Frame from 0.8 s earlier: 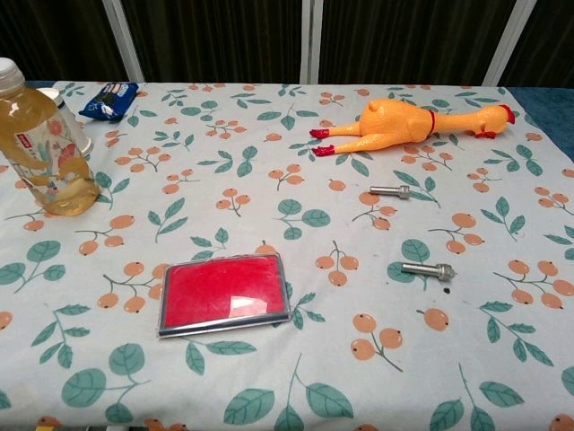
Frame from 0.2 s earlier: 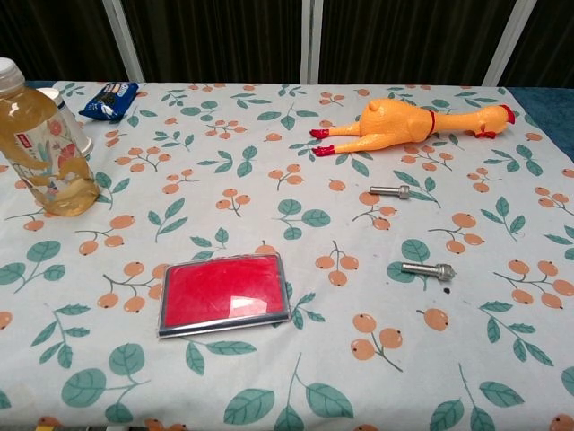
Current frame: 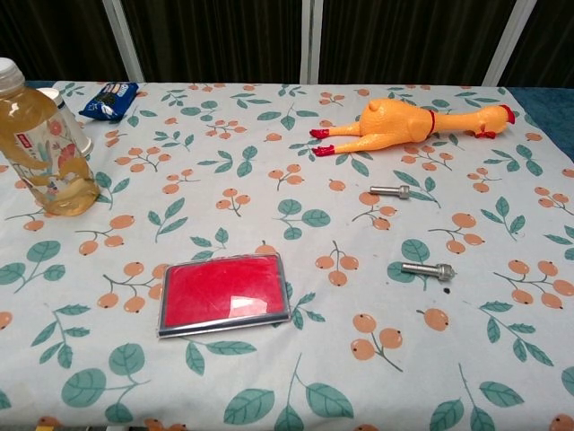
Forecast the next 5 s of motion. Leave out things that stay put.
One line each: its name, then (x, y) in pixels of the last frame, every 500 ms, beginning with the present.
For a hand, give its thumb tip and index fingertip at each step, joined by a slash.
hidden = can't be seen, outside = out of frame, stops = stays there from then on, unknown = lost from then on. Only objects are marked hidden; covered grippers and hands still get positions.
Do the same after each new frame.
silver metal bolt: (390, 191) (390, 191) (390, 191) (390, 191) (391, 195) (392, 196) (384, 193) (377, 191) stops
five-fingered robot hand: outside (465, 170)/(434, 137) (391, 184)/(367, 162) (387, 199)/(370, 185) (386, 205)/(372, 193) (384, 207)/(374, 198) (382, 198)/(372, 191) (381, 188)/(370, 181) (382, 184)/(368, 176) (384, 168)/(361, 151) (420, 227)/(383, 207)

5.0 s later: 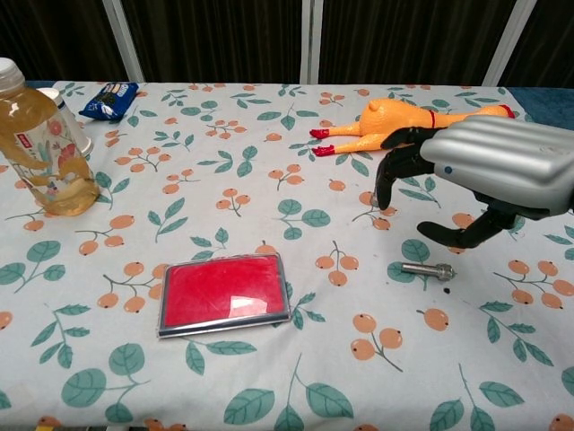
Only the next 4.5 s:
silver metal bolt: (429, 270) (429, 270) (437, 274) (440, 277) (438, 276) (438, 272) (433, 253) (421, 245) (417, 255) (415, 265)
five-fingered robot hand: (420, 227)/(383, 207) (416, 263)/(386, 244) (423, 279)/(406, 271) (429, 282)/(415, 277) (433, 282)/(413, 270) (430, 283)/(412, 272) (431, 265)/(415, 257) (425, 248)/(412, 238) (422, 254)/(409, 243) (422, 262)/(406, 252)

